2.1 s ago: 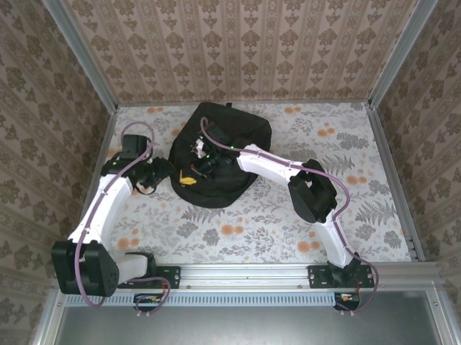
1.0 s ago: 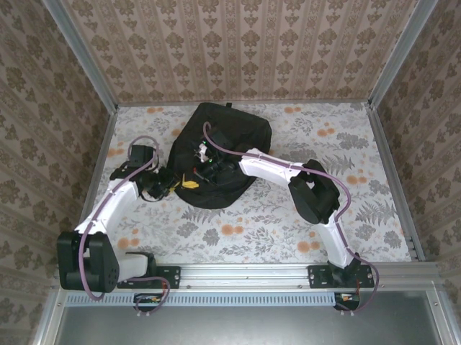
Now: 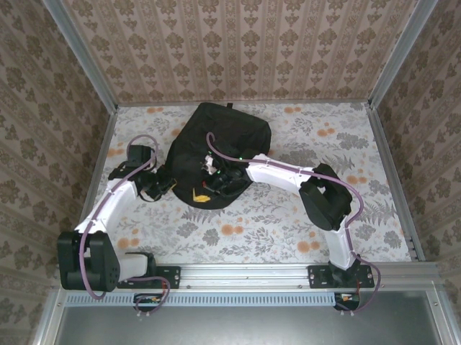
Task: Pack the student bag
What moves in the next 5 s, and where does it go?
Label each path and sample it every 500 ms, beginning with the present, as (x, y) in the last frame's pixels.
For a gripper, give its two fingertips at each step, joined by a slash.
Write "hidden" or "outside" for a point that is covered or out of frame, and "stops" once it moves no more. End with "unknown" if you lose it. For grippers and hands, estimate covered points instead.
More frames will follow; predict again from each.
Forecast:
robot's left gripper: (173, 184)/(173, 184) (170, 183)/(170, 183) (164, 178)/(164, 178) (162, 186)/(170, 177) (177, 191)/(183, 182) (180, 188)/(180, 187) (177, 187)/(177, 187) (177, 188)/(177, 188) (178, 188)/(178, 188) stops
robot's right gripper: (195, 198)/(196, 199) (204, 197)/(204, 197) (202, 193)/(203, 194) (189, 179)/(190, 179) (191, 181)/(191, 182) (193, 185)/(193, 185) (196, 193)/(196, 193) (196, 191)/(197, 191) (198, 190)/(198, 190) (196, 186)/(197, 187) (194, 184)/(199, 187)

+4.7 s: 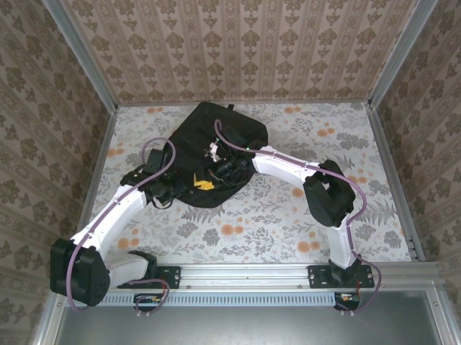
robot's right gripper: (195, 184)/(199, 186) (195, 184)/(201, 187) (197, 170)/(206, 173) (194, 180)/(203, 183) (194, 186)/(200, 189) (193, 186)/(199, 188) (193, 188)/(197, 190) (195, 188)/(196, 188) (202, 189)/(203, 189) (199, 184)/(208, 186) (192, 183)/(203, 188)

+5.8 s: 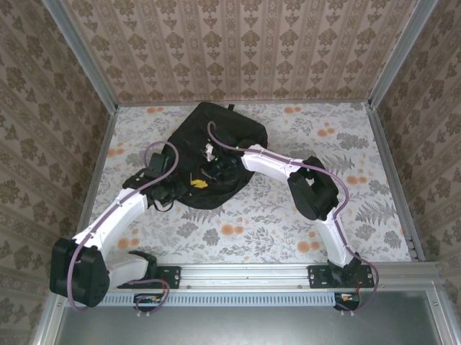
robot's left gripper: (182, 190)/(182, 190) (182, 190)/(182, 190) (183, 189)/(183, 189) (184, 189)/(184, 189) (184, 189)/(184, 189) (181, 182)/(181, 182) (179, 188)/(179, 188) (176, 192)/(176, 192) (173, 191)/(173, 191) (173, 192)/(173, 192) (170, 191)/(192, 183)
robot's right gripper: (191, 184)/(193, 185) (194, 185)/(194, 185) (197, 186)/(198, 186) (204, 188)/(205, 188) (209, 187)/(210, 187) (203, 179)/(203, 179) (208, 188)/(208, 188) (214, 187)/(215, 187) (226, 181)/(226, 181) (246, 170)/(247, 170) (256, 172)/(257, 172)

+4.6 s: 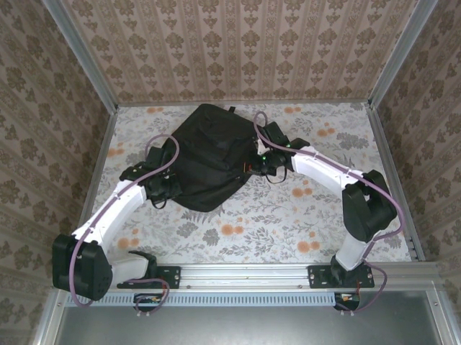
black backpack: (215, 156) (219, 158) (235, 163) (243, 165) stops
robot's left gripper: (174, 192)/(174, 192) (169, 186)/(193, 179) (167, 176)/(190, 171) (161, 175)/(185, 168) (159, 173)/(183, 166) (148, 161)/(171, 151) (133, 155)/(159, 152) (134, 168)/(158, 165) (140, 162)/(164, 162) stops
robot's right gripper: (247, 170)/(248, 170) (261, 170)/(262, 170) (289, 164)/(289, 164) (299, 169)/(300, 169) (302, 167)/(303, 167) (288, 146)/(312, 155) (296, 145)/(325, 145) (312, 146)/(341, 149) (328, 153)/(354, 161) (310, 157)/(335, 158) (309, 157)/(334, 158)

